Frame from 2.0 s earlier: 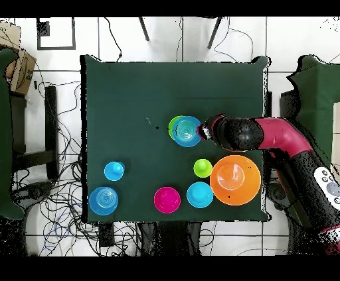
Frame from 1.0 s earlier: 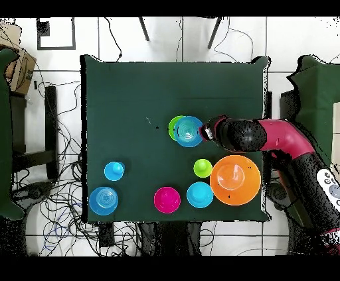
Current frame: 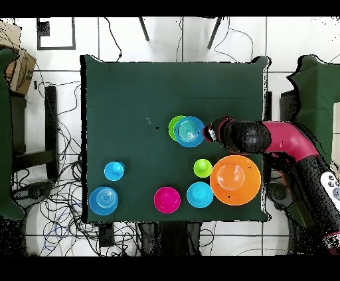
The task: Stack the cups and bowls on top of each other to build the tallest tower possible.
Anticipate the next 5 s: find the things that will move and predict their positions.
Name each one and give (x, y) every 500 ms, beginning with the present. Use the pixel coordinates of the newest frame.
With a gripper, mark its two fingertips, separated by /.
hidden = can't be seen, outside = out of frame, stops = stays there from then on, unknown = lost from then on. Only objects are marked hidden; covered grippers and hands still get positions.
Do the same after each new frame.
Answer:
translucent blue bowl: (190, 131) (190, 131) (190, 132) (199, 146) (180, 152) (186, 151) (182, 151) (185, 151) stops
gripper: (210, 125)/(210, 125) (210, 125)/(210, 125) (210, 127)/(210, 127) (210, 129)/(210, 129) (209, 130)/(209, 130) (209, 129)/(209, 129) (209, 129)/(209, 129) (215, 132)/(215, 132) (210, 131)/(210, 131) (184, 129)/(184, 129) (178, 127)/(178, 127)

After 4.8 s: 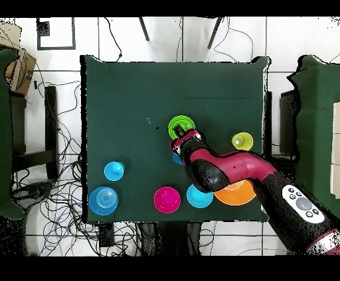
gripper: (178, 127)/(178, 127) (179, 127)/(179, 127) (182, 127)/(182, 127) (184, 128)/(184, 128) (194, 127)/(194, 127) (198, 134)/(198, 134) (186, 135)/(186, 135) (178, 139)/(178, 139) (186, 144)/(186, 144) (192, 150)/(192, 150) (192, 149)/(192, 149)

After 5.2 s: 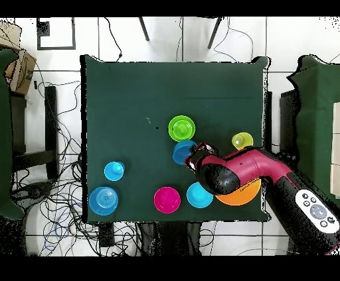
translucent blue bowl: (185, 152) (185, 152) (185, 152) (185, 152) (180, 157) stops
gripper: (193, 148)/(193, 148) (193, 149)/(200, 142) (194, 150)/(201, 143) (189, 152)/(196, 144) (179, 154)/(184, 146) (180, 157)/(185, 149) (186, 159)/(191, 152) (189, 155)/(189, 155) (190, 156)/(190, 156) (187, 161)/(192, 153) (189, 161)/(194, 154)

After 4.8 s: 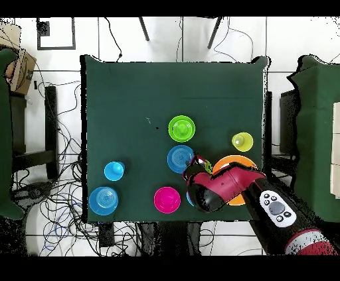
gripper: (188, 161)/(193, 154) (191, 160)/(196, 153) (193, 158)/(198, 151) (194, 159)/(199, 152) (190, 160)/(196, 152) (191, 160)/(197, 153) (190, 160)/(196, 153) (192, 160)/(198, 153) (190, 159)/(196, 152) (191, 156)/(193, 153) (192, 154)/(192, 153)

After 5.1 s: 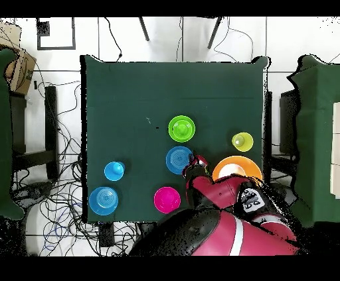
translucent blue bowl: (180, 160) (181, 160) (182, 159) (182, 159) (182, 159) (180, 161) (184, 173) (185, 178) (180, 174) (175, 172) (172, 166)
lime green cup: (202, 169) hidden hidden hidden hidden hidden hidden hidden hidden (207, 175) (207, 175)
gripper: (192, 154)/(192, 153) (192, 153)/(193, 152) (194, 152)/(194, 152) (193, 152)/(194, 151) (193, 152)/(194, 151) (193, 157)/(193, 157) (198, 169)/(198, 169) (201, 175)/(201, 175) (196, 170)/(196, 170) (192, 169)/(192, 169) (188, 163)/(188, 163)

